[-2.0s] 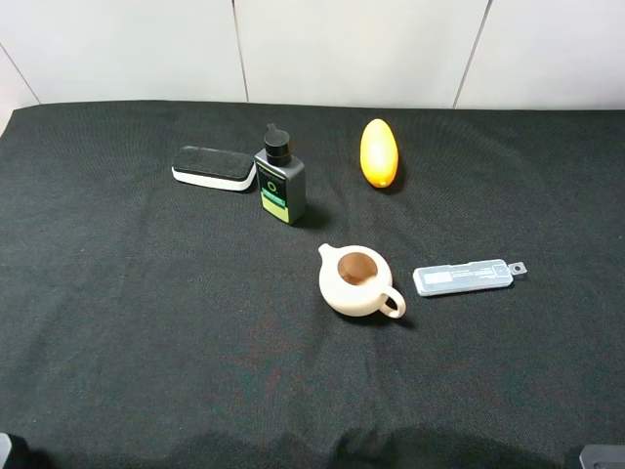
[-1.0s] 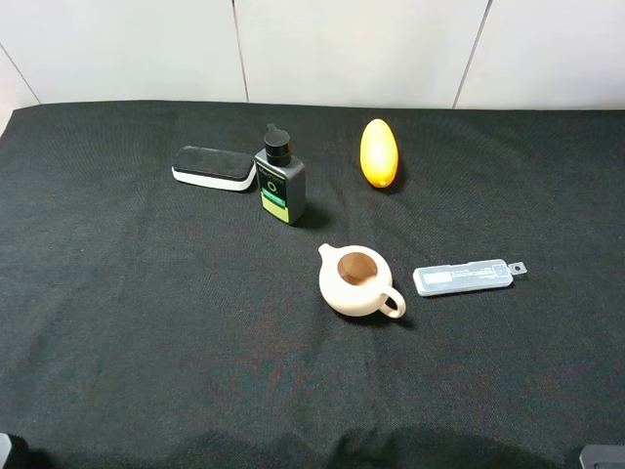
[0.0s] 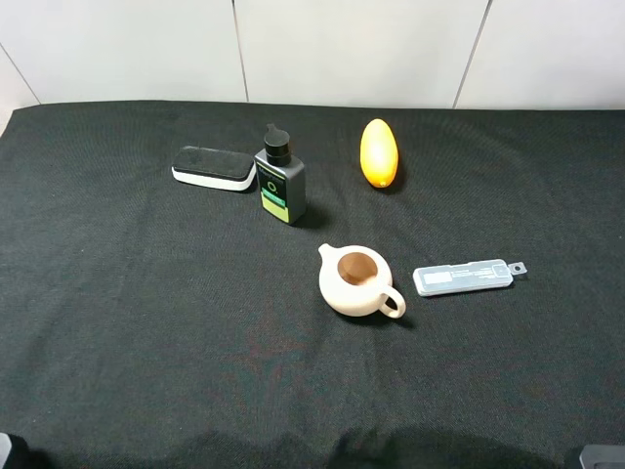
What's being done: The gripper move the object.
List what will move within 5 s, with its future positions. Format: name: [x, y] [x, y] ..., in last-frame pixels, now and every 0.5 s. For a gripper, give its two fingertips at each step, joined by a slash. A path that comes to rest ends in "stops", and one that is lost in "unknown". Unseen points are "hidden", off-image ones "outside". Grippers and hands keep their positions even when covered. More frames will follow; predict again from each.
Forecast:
black robot gripper: outside outside [583, 48]/[623, 54] [525, 81]/[609, 84] [450, 94]/[527, 95] [374, 106]/[442, 106] [360, 135]/[424, 135] [352, 157]/[413, 157] [348, 164]/[408, 165] [350, 168]/[409, 167] [346, 171]/[406, 170]

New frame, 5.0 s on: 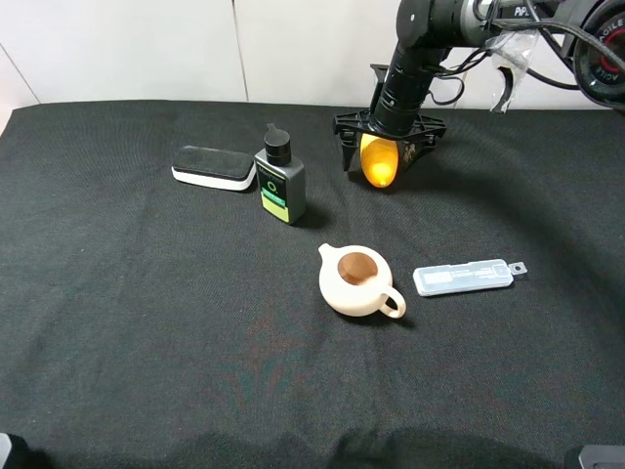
yellow mango: [379, 153] [377, 153] [379, 155] [390, 117] [419, 79] [466, 94] [507, 154] [456, 185] [387, 212] [312, 230] [253, 239]
black robot gripper: [346, 171]/[405, 170] [353, 167]/[396, 166] [357, 170]/[397, 166] [368, 133]/[409, 126] [394, 96]/[438, 85] [439, 117]/[487, 96] [476, 180]/[526, 148] [427, 216]/[473, 177] [360, 246]/[402, 202] [289, 267]/[328, 221] [233, 276]/[272, 233]

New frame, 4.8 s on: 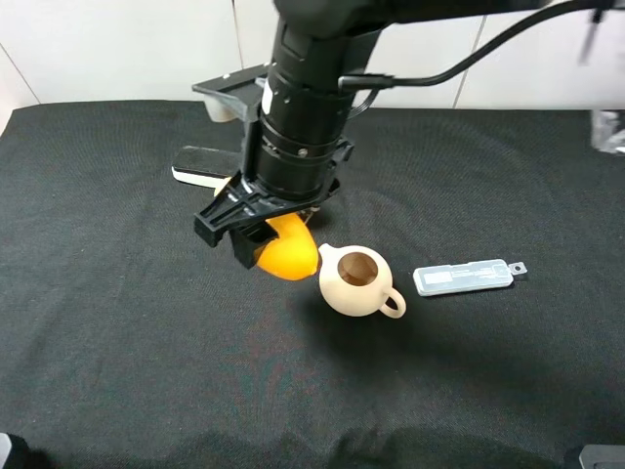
yellow mango: [267, 229] [238, 251] [228, 277] [234, 286] [238, 290] [237, 288] [237, 284] [249, 278] stops
black robot gripper: [245, 266]/[285, 223] [220, 286]/[257, 243] [213, 312]/[248, 269] [220, 319]/[253, 277] [224, 322]/[256, 281] [224, 320]/[256, 279] [225, 317]/[257, 276] [219, 323]/[274, 256] [218, 313]/[275, 246] [231, 285]/[290, 219] [289, 217]/[351, 165]

